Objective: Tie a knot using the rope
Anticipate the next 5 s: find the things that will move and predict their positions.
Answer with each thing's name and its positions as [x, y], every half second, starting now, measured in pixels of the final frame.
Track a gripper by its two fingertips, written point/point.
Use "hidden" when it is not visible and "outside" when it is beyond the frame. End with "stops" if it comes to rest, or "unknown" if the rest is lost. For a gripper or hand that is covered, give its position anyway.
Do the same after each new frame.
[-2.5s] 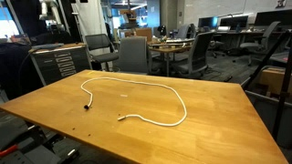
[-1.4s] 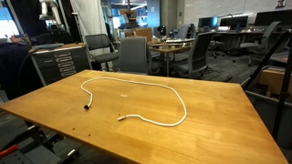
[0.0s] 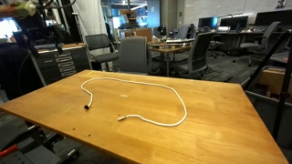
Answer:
gripper: [61, 53]/[40, 57] [63, 62]/[42, 66] [73, 78]/[54, 82] [83, 100]/[64, 105] [87, 106]/[72, 109] [92, 106]/[83, 108] [93, 111]/[92, 111] [109, 120]/[108, 120] [118, 136]/[111, 133] [102, 138]/[85, 131] [103, 130]/[90, 121]

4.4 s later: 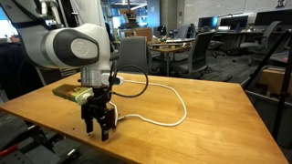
white rope: [140, 102] [140, 102] [140, 102] [140, 102] [141, 103] [141, 103] [142, 103] [142, 102] [138, 99] [130, 94] [116, 92]
gripper: [105, 139]/[91, 132] [101, 133]/[85, 125] [114, 119]/[103, 109] [120, 127]/[116, 114] [122, 127]/[123, 120] [126, 124]/[129, 112] [138, 126]/[137, 115] [142, 119]/[141, 116] [142, 104]/[142, 103] [116, 73]/[115, 73] [72, 69]/[71, 69]

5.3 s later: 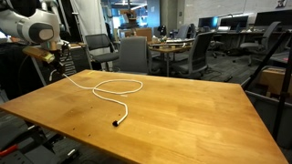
gripper: [56, 75]/[55, 75] [72, 91]/[63, 90] [112, 96]/[95, 99] [121, 102]/[102, 104] [120, 114]/[102, 115] [123, 126]/[114, 124] [123, 123]/[123, 123] [123, 91]/[122, 91] [106, 64]/[105, 64] [101, 79]/[99, 79] [112, 80]/[105, 79]

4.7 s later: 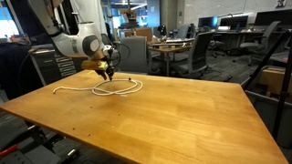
gripper: [111, 80]/[106, 79] [113, 80]/[103, 81] [119, 73]/[106, 78] [121, 75]/[107, 79] [138, 68]/[124, 74] [144, 70]/[129, 75] [141, 76]/[128, 81] [144, 75]/[131, 80] [153, 82]/[139, 85] [155, 87]/[142, 89] [158, 83]/[144, 84]

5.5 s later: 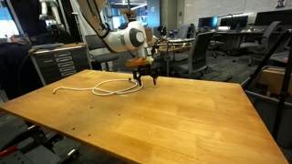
gripper: [155, 85]/[142, 86] [153, 85]/[140, 87] [147, 89]/[141, 89] [145, 88]/[144, 89] [144, 83]/[143, 83] [139, 64]/[138, 64] [118, 65]/[117, 65] [116, 77]/[114, 77] [123, 97]/[111, 97] [116, 112]/[99, 111] [118, 104]/[102, 103]

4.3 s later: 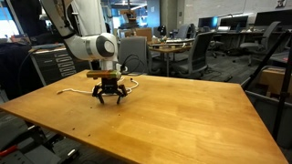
gripper: [119, 106]/[102, 106] [115, 114]/[97, 113] [124, 84]/[109, 82] [125, 75]/[110, 73] [124, 75]/[111, 77] [137, 74]/[124, 76] [144, 73]/[132, 76] [144, 74]/[131, 76] [141, 74]/[129, 76] [137, 78]/[126, 80] [136, 82]/[129, 83]

